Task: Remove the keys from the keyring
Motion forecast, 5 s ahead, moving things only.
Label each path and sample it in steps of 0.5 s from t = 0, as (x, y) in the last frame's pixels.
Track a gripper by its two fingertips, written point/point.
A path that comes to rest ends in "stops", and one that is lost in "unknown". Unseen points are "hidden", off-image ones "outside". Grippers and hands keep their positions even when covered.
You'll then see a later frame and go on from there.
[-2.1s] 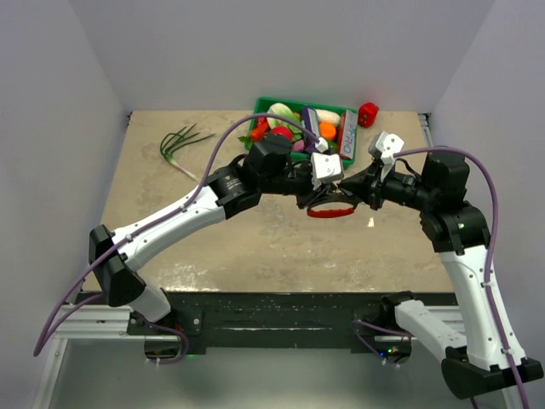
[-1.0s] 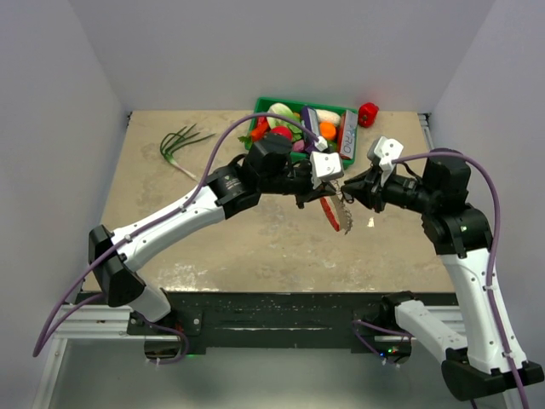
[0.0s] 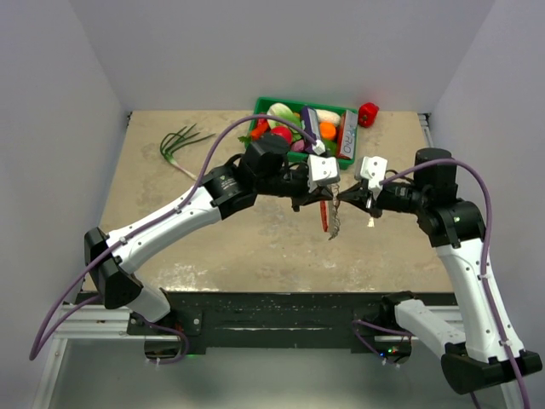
metal keyring holder with red handle: (330, 212) (329, 215) (327, 213) (329, 209) (326, 210) (325, 210) (324, 211) (324, 215) (322, 249) stops
key with black tag: (336, 200) (335, 205) (335, 208) (338, 208) (336, 216) (336, 216) (335, 212) (333, 210) (339, 239) (348, 245) hidden
robot's left gripper: (333, 197)/(333, 197) (331, 200)/(331, 200) (331, 200)/(331, 200) (330, 198)/(330, 198) (330, 199)/(330, 199) (330, 198)/(330, 198) (329, 196)/(329, 196) (328, 194)/(328, 194) (327, 192)/(327, 195) (315, 204)/(314, 222) (310, 204)/(311, 220)
robot's right gripper: (338, 194)/(338, 194) (339, 201)/(339, 201) (338, 206)/(338, 204) (341, 219)/(343, 201) (337, 222)/(337, 204) (334, 211)/(335, 202) (333, 201)/(334, 201) (334, 196)/(334, 196) (337, 190)/(337, 190) (350, 222)/(355, 211) (358, 256)/(360, 238)

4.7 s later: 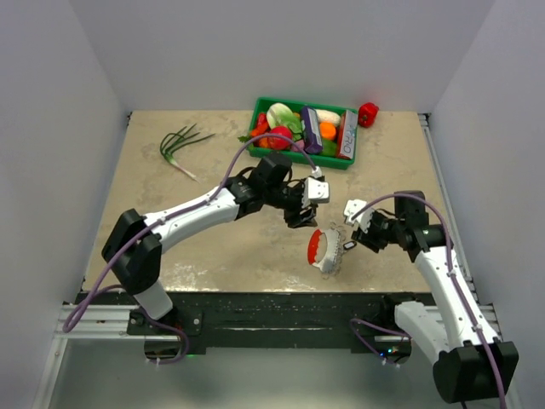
metal keyring holder with red handle: (325, 249) (325, 249) (325, 248) (324, 244) (334, 226) (330, 218) (325, 220) (322, 223) (320, 221) (322, 220) (325, 215)
robot's left gripper: (317, 207)/(317, 224) (300, 196)/(302, 213) (295, 188)/(297, 205) (294, 187)/(297, 205) (298, 186)/(300, 204) (305, 183)/(306, 203) (321, 189)/(319, 210) (324, 196)/(321, 215) (327, 204)/(322, 221) (328, 211)/(324, 223) (326, 208)/(321, 225)
robot's right gripper: (357, 239)/(362, 226) (355, 254)/(356, 236) (347, 251)/(346, 238) (349, 241)/(349, 241) (351, 218)/(351, 218) (348, 205)/(348, 205) (343, 207)/(343, 207) (340, 211)/(340, 211) (338, 210)/(338, 210) (336, 205)/(336, 205) (338, 197)/(338, 197)

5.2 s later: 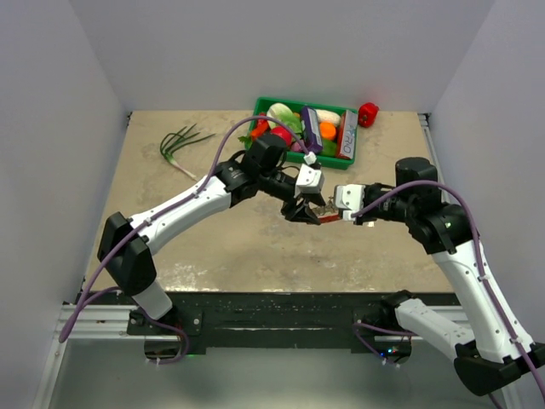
metal keyring holder with red handle: (326, 211) (326, 207) (330, 190) (325, 186) (324, 185) (321, 175) (320, 174) (320, 174) (319, 173) (319, 173) (322, 177)
key with black tag: hidden hidden (331, 198) (330, 196) (327, 196) (325, 186) (325, 185) (327, 183) (328, 180) stops
robot's left gripper: (326, 207)/(322, 223) (324, 208)/(324, 209) (321, 189)/(321, 189) (318, 187)/(318, 187) (318, 185)/(318, 186) (317, 175)/(317, 175) (316, 174)/(317, 175) (316, 174)/(317, 175) (317, 174)/(317, 175) (316, 174)/(317, 175) (318, 169)/(322, 182)
robot's right gripper: (338, 197)/(338, 197) (339, 196)/(339, 196) (339, 201)/(339, 201) (335, 201)/(335, 201) (335, 203)/(335, 200) (327, 205)/(330, 192) (326, 190)/(331, 181) (327, 181)/(331, 174) (327, 174)/(328, 171) (328, 174)/(328, 173) (332, 172)/(332, 172)

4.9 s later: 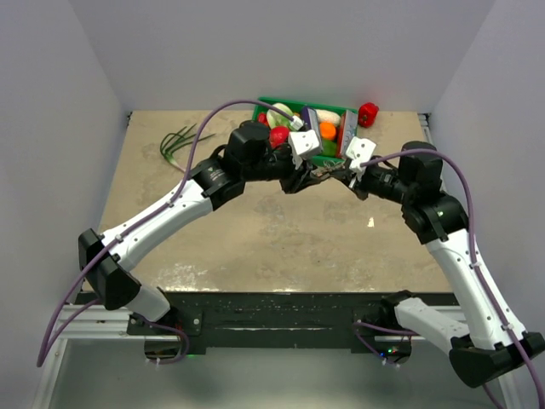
metal keyring holder with red handle: (321, 173) (325, 197) (325, 201) (324, 202) (326, 203) (324, 203) (323, 207) (322, 209) (321, 210) (319, 210) (320, 197)
key with black tag: (328, 174) (330, 197) (329, 202) (329, 203) (329, 201) (328, 199) hidden hidden hidden hidden hidden
robot's left gripper: (317, 169)/(321, 180) (322, 174)/(325, 189) (323, 179)/(325, 194) (328, 189)/(329, 194) (327, 188)/(328, 194) (329, 190)/(329, 190) (328, 193)/(328, 193) (328, 196)/(328, 196) (328, 198)/(328, 198) (326, 193)/(326, 193) (327, 178)/(327, 178)
robot's right gripper: (332, 172)/(332, 171) (332, 185)/(332, 185) (331, 190)/(331, 190) (331, 191)/(331, 191) (332, 190)/(332, 190) (332, 191)/(332, 191) (333, 196)/(333, 196) (328, 199)/(328, 199) (325, 202)/(325, 202) (322, 201)/(322, 201) (322, 185)/(322, 185)

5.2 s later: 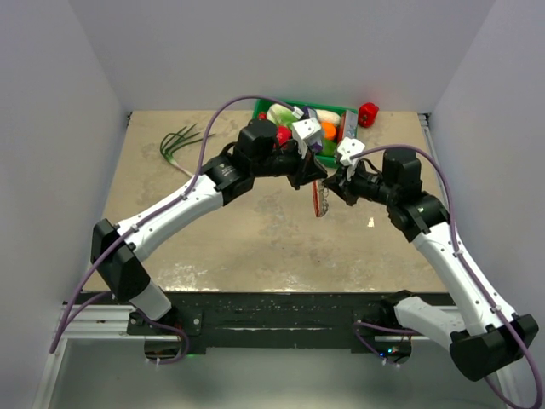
metal keyring holder with red handle: (320, 193) (315, 189) (316, 193) (315, 195) (314, 196) (315, 191) (318, 182) (319, 187) (319, 189) (320, 193) (318, 211)
key with black tag: hidden hidden hidden hidden hidden hidden hidden (329, 184) (331, 186) (334, 187) (326, 204)
robot's left gripper: (328, 175)/(328, 175) (329, 175)/(329, 175) (326, 176)/(326, 176) (314, 173)/(314, 173) (310, 176)/(310, 176) (309, 176)/(309, 177) (305, 170)/(307, 176) (318, 150)/(321, 166) (320, 167)/(322, 185) (322, 170)/(323, 188) (325, 177)/(325, 189)
robot's right gripper: (322, 183)/(322, 183) (320, 184)/(320, 184) (317, 186)/(317, 186) (318, 180)/(318, 180) (319, 179)/(319, 179) (322, 176)/(322, 176) (330, 169)/(330, 169) (329, 173)/(329, 173) stops

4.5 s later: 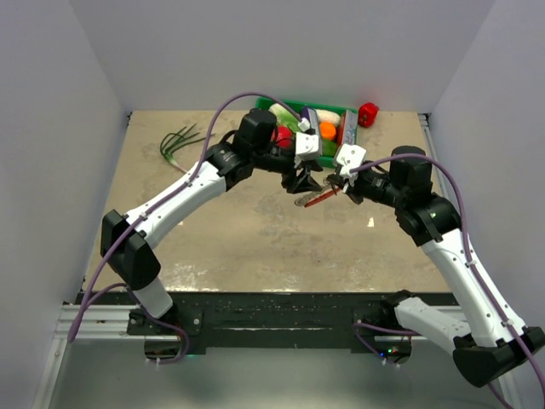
metal keyring holder with red handle: (320, 193) (318, 213) (317, 229) (316, 231) (316, 232) (316, 232) (316, 232) (316, 232) (313, 230) (308, 225) (304, 222)
key with black tag: (334, 187) (325, 205) (318, 220) hidden hidden hidden (313, 219) (314, 219) (314, 220) hidden hidden
robot's left gripper: (323, 171)/(323, 189) (325, 177)/(325, 189) (327, 182)/(327, 190) (277, 187)/(281, 205) (272, 183)/(277, 202) (271, 187)/(276, 205) (271, 188)/(275, 207) (272, 188)/(276, 208) (275, 189)/(278, 208) (289, 189)/(291, 207) (291, 195)/(291, 215)
robot's right gripper: (328, 176)/(328, 176) (327, 177)/(327, 177) (328, 176)/(328, 176) (336, 229)/(337, 221) (318, 224)/(319, 216) (308, 214)/(309, 210) (307, 216)/(308, 211) (306, 214)/(306, 214) (305, 202)/(305, 202) stops

